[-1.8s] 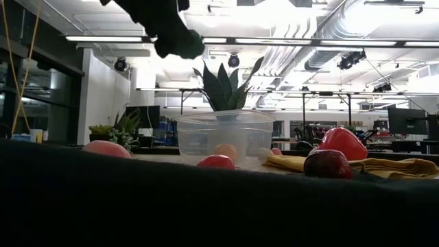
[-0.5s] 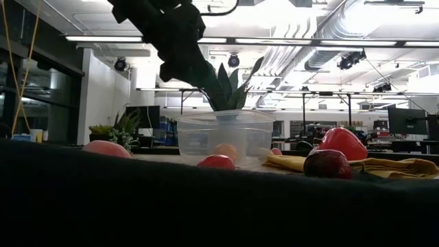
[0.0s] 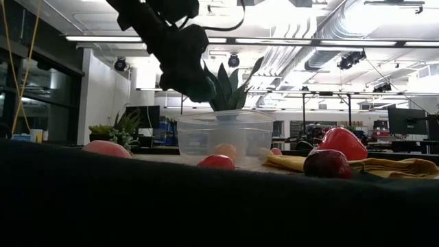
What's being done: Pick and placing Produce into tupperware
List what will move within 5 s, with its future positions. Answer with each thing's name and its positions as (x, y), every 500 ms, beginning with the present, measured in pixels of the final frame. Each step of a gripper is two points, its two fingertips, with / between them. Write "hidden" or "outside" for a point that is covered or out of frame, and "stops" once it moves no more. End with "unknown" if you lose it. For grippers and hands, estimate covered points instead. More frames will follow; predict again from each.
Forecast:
green pepper: (201, 88) (204, 89) (205, 95) (206, 95) (205, 102) (204, 120) (202, 138) (201, 149) stops
tan potato: (225, 154) (225, 154) (225, 154) (225, 154) (228, 154) (235, 155) (241, 155) (246, 156) stops
robot's left gripper: (202, 100)/(209, 93) (204, 99)/(212, 93) (205, 105)/(213, 99) (205, 104)/(214, 99) (205, 104)/(214, 98) (203, 105)/(211, 96) (186, 86)/(191, 76) (133, 70)/(129, 54) (93, 45)/(86, 27) (72, 12)/outside (67, 4)/outside
robot's right gripper: outside outside outside outside outside outside outside outside outside/(288, 8) (303, 19)/(306, 29) (300, 9)/(302, 24)

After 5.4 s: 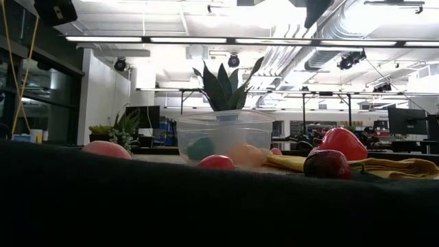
robot's left gripper: (67, 4)/outside (67, 7)/outside (67, 12)/outside (63, 14)/outside (66, 19)/outside (66, 19)/(64, 0) (66, 20)/(64, 1) (65, 19)/(64, 0) (60, 20)/(59, 1) stops
robot's right gripper: (311, 11)/(309, 28) (307, 37)/(302, 52) (305, 25)/(301, 39) (341, 50)/(336, 69) (353, 81)/(342, 100) (342, 102)/(331, 117) (339, 110)/(328, 126) (338, 124)/(327, 137) (340, 147)/(329, 156) (348, 150)/(333, 158) (351, 153)/(336, 158)

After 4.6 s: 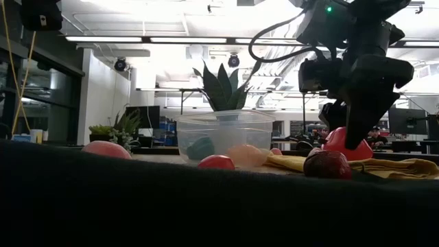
red bell pepper: (347, 145) (347, 145) (345, 145) (321, 118) (290, 84) (263, 75) (240, 76) (237, 102) (234, 115) (233, 119) (232, 120)
robot's right gripper: (348, 150)/(333, 158) (351, 153)/(336, 158) (348, 153)/(335, 157) (326, 126)/(316, 136) (292, 83)/(287, 99) (255, 67)/(258, 84) (234, 68)/(240, 83) (231, 101)/(240, 109) (227, 114)/(237, 120) (225, 118)/(235, 123) (225, 117)/(235, 124)

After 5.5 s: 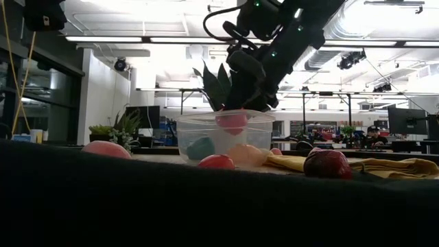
red bell pepper: (232, 120) (231, 120) (230, 121) (229, 121) (230, 121) (228, 120) (226, 118) (226, 118) (225, 116) stops
robot's right gripper: (224, 118)/(235, 124) (224, 117)/(235, 124) (223, 116)/(234, 125) (223, 115)/(234, 125) (223, 115)/(235, 126) (222, 114)/(235, 126) (220, 111)/(232, 124) (220, 111)/(232, 124) (216, 107)/(227, 120) stops

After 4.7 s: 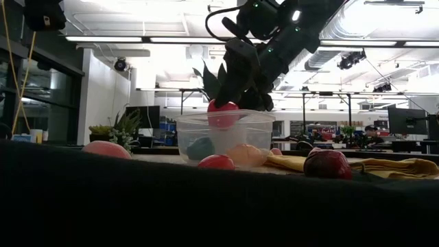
green pepper: (201, 149) (201, 149) (205, 149) (210, 149) stops
red bell pepper: (223, 113) (225, 116) (229, 131) (233, 145) stops
tan potato: (246, 156) (246, 156) (252, 156) (259, 156) stops
robot's left gripper: (64, 21)/(62, 2) (63, 21)/(62, 2) (63, 21)/(62, 2) (63, 21)/(62, 2) (64, 21)/(63, 2) (66, 23)/(65, 5) (77, 29)/(77, 14) (90, 28)/(89, 13) (100, 22)/(100, 6) (111, 23)/(113, 8) (118, 26)/(119, 11)
robot's right gripper: (217, 108)/(228, 121) (217, 109)/(230, 123) (227, 117)/(242, 132) (223, 115)/(241, 131) (216, 97)/(233, 117) (248, 74)/(258, 88) (275, 48)/(281, 59) (310, 9)/(312, 17) (351, 31)/(354, 39) (392, 39)/(393, 46) (400, 21)/(399, 32)

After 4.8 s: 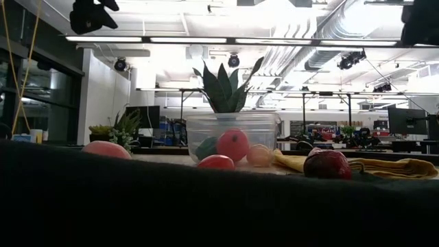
robot's left gripper: (116, 27)/(118, 12) (116, 20)/(116, 2) outside outside outside outside outside outside outside outside outside
robot's right gripper: (407, 40)/(405, 48) outside/(372, 7) outside outside outside outside outside outside outside outside outside

